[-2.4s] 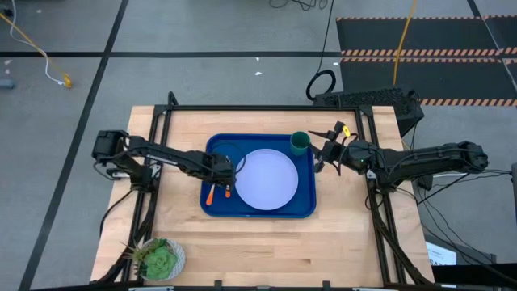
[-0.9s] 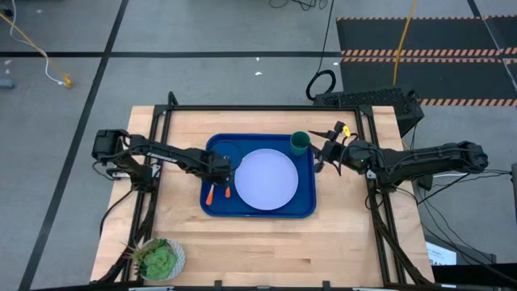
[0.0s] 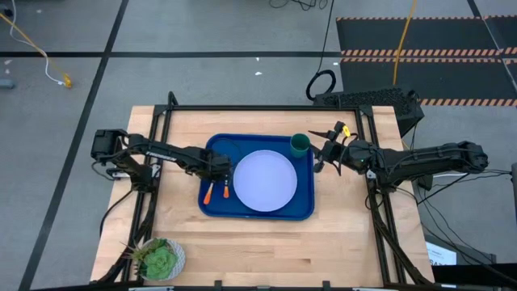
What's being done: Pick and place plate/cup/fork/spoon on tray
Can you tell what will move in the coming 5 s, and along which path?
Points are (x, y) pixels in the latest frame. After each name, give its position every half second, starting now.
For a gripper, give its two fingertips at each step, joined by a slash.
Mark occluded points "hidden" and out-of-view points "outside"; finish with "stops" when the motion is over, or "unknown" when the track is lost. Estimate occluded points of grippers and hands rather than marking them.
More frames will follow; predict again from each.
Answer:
robot's left gripper: (214, 177)/(215, 178) (215, 175)/(216, 175) (215, 171)/(216, 171) (215, 170)/(216, 171) (215, 170)/(216, 171) (215, 170)/(218, 171) (213, 170)/(219, 171) (217, 168)/(223, 169) (215, 161)/(221, 163) (228, 127)/(234, 132) (234, 110)/(239, 114)
robot's right gripper: (304, 140)/(308, 131) (304, 140)/(308, 131) (304, 140)/(308, 131) (304, 140)/(308, 131) (304, 140)/(308, 131) (304, 140)/(308, 131) (304, 140)/(308, 131) (304, 140)/(308, 131) (304, 139)/(308, 130) (305, 136)/(309, 128) (317, 138)/(322, 131)

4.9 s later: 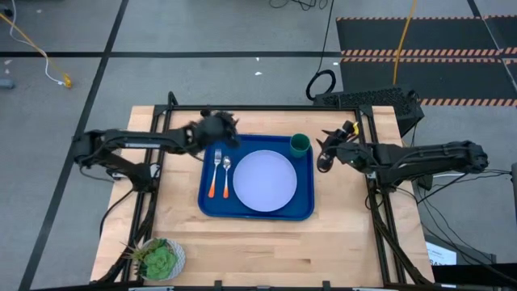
robot's left gripper: (235, 116)/(239, 121) (223, 101)/(228, 104) (225, 116)/(229, 118) (223, 126)/(227, 129) (223, 127)/(228, 130) (224, 130)/(228, 133) (223, 132)/(227, 134) (220, 133)/(224, 136) (213, 128)/(218, 130) (229, 116)/(233, 120) (246, 130)/(248, 136)
robot's right gripper: (316, 137)/(321, 130) (318, 131)/(324, 125) (316, 132)/(323, 126) (315, 131)/(321, 124) (315, 132)/(322, 125) (315, 132)/(322, 125) (315, 132)/(322, 125) (317, 133)/(323, 127) (317, 136)/(323, 129) (315, 140)/(320, 133) (315, 152)/(317, 144)

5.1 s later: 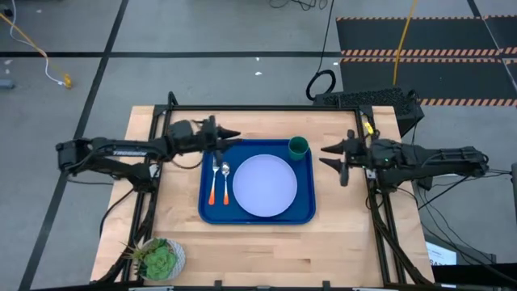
robot's left gripper: (243, 133)/(244, 139) (218, 144)/(219, 150) (212, 154)/(212, 160) (212, 163)/(210, 169) (212, 166)/(212, 169) (212, 182)/(212, 182) (204, 180)/(204, 180) stops
robot's right gripper: (318, 156)/(320, 148) (329, 164)/(330, 156) (330, 180)/(329, 171) (327, 185)/(325, 177) (324, 179)/(324, 179) stops

